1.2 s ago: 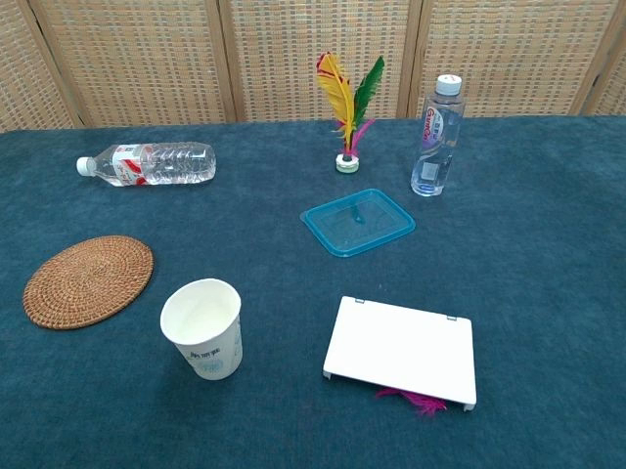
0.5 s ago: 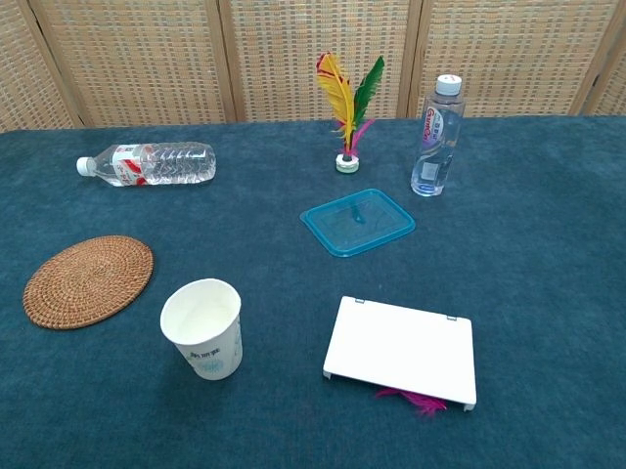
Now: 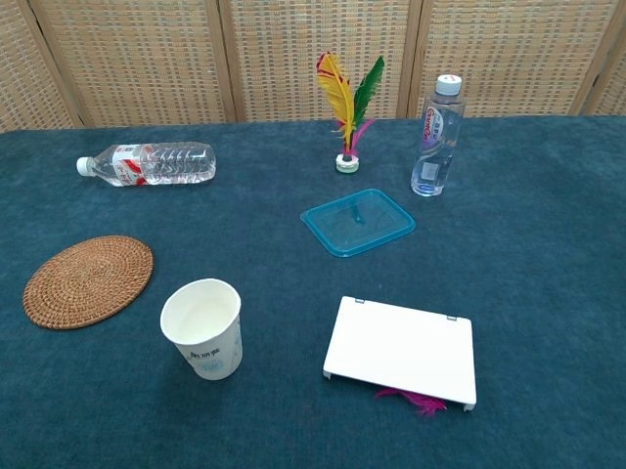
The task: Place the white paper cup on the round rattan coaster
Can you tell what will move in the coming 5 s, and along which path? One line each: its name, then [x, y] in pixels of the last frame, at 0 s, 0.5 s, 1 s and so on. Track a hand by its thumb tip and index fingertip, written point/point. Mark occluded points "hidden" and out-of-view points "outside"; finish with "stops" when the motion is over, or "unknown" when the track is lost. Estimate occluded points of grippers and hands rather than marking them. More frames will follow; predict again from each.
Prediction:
white paper cup: [204, 327] [204, 327] [204, 327] [204, 327] [204, 327] [204, 327] [203, 326] [177, 296] [98, 241] [58, 234] [65, 245]
five-fingered robot hand: outside outside [17, 326]/[142, 200] [80, 333]/[206, 230] [132, 355]/[253, 264] [164, 362]/[278, 276] [179, 351]/[245, 312] [154, 316]/[212, 283] [80, 258]/[132, 227] [41, 251]/[91, 221] [30, 270]/[100, 209]

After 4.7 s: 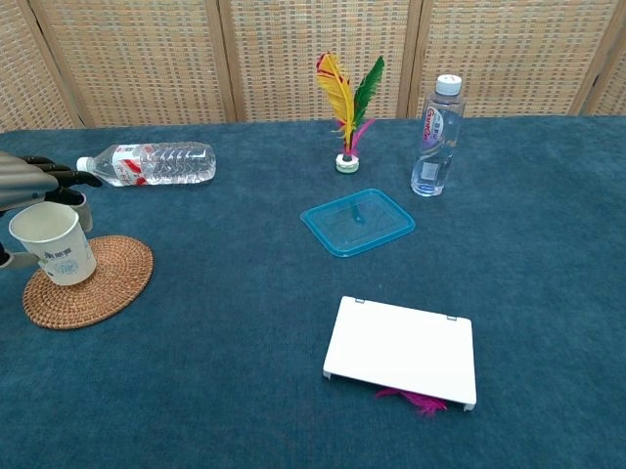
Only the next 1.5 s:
white paper cup: [55, 241] [71, 247] stops
five-fingered robot hand: [38, 258]/[87, 229] [24, 278]/[109, 196] [0, 220]/[64, 135] outside

